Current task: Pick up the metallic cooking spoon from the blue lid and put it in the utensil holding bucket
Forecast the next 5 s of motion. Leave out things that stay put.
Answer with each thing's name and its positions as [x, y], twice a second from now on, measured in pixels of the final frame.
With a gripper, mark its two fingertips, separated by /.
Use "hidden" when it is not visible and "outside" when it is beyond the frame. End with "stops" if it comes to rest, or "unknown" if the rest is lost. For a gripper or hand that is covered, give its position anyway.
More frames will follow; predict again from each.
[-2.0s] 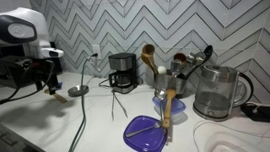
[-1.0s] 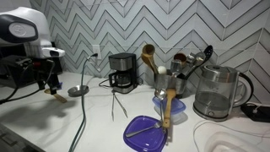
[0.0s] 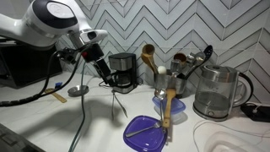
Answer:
metal cooking spoon: [162, 107] [162, 107] [162, 107] [162, 107] [162, 107] [162, 107] [162, 107] [159, 107] [155, 106] [152, 103] [157, 79]
gripper: [114, 84]/[109, 84] [128, 84]/[123, 84] [129, 82]/[124, 83] [149, 83]/[142, 80] [157, 88]/[150, 83] [160, 93]/[154, 87] [160, 93]/[156, 90] [159, 92]/[158, 91] [158, 90]/[158, 90] [156, 86]/[156, 86] [158, 63]/[158, 62]

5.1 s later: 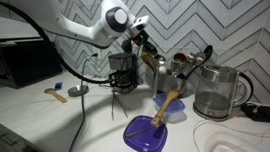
metal cooking spoon: [157, 75] [165, 54] [177, 39] [180, 41] [180, 46] [180, 53] [179, 60] [178, 65] [177, 69] [177, 71] [177, 71]
gripper: [159, 58]/[158, 58] [164, 32]/[164, 31] [177, 16]/[176, 15] [181, 18]/[180, 17] [181, 22]/[181, 21] [181, 32]/[180, 31] [180, 39]/[180, 38] [179, 46]/[179, 45] [178, 52]/[178, 51] [179, 55]/[179, 54] [179, 56]/[179, 55]

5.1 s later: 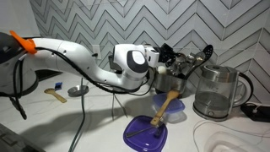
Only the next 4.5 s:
metal cooking spoon: [177, 71] [178, 72] [183, 75] [186, 76] stops
gripper: [179, 56]/[179, 55] [179, 56]/[179, 55] [181, 65]/[179, 56] [178, 65]/[174, 52] [171, 60]/[165, 48] [169, 57]/[165, 45] [153, 56]/[150, 47] [131, 56]/[128, 47] [116, 62]/[112, 54] [113, 67]/[107, 59]

